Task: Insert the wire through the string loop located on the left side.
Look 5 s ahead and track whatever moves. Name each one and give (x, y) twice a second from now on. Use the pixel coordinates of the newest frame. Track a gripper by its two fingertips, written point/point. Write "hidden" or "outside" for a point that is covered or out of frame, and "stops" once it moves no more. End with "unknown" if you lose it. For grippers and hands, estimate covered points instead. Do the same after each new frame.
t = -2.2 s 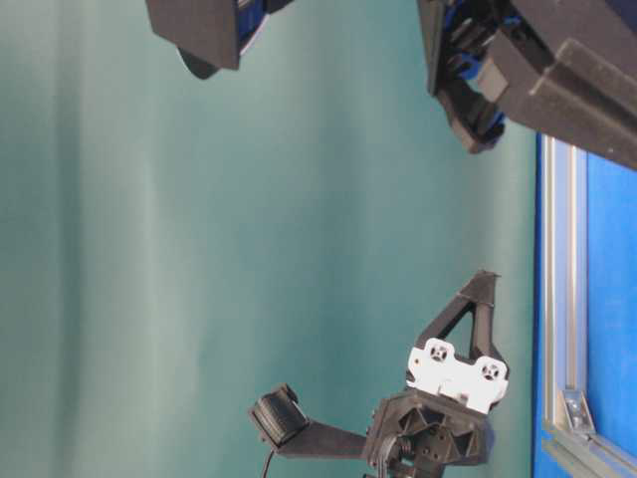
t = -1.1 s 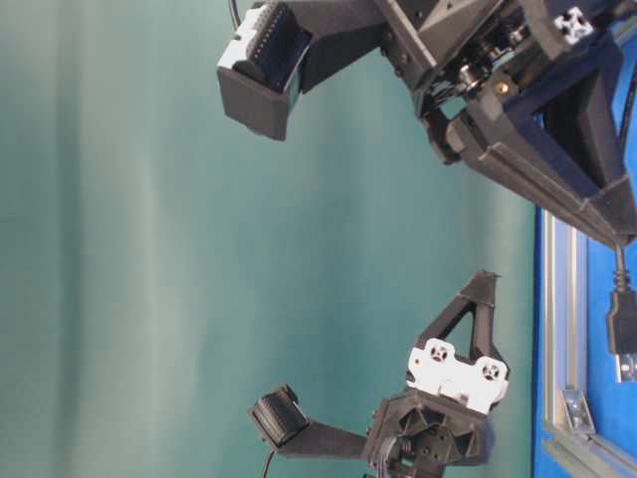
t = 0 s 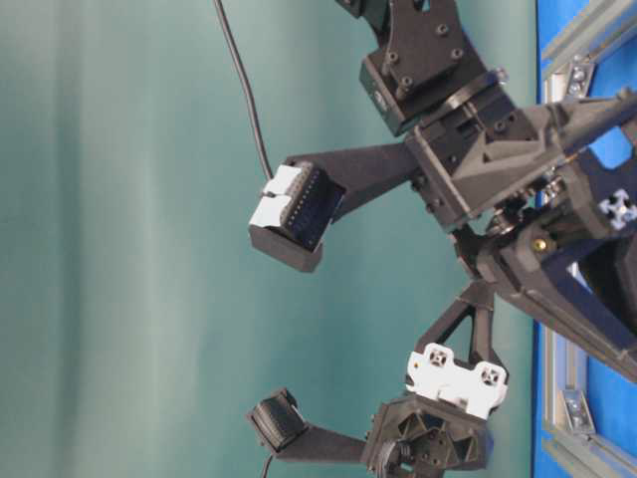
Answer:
left gripper: (492, 280)/(483, 277) (492, 280)/(483, 277) (492, 281)/(484, 278) (493, 281)/(484, 278) (493, 281)/(484, 278) (493, 281)/(484, 278) (492, 283)/(483, 280) (492, 334)/(484, 331) outside outside outside

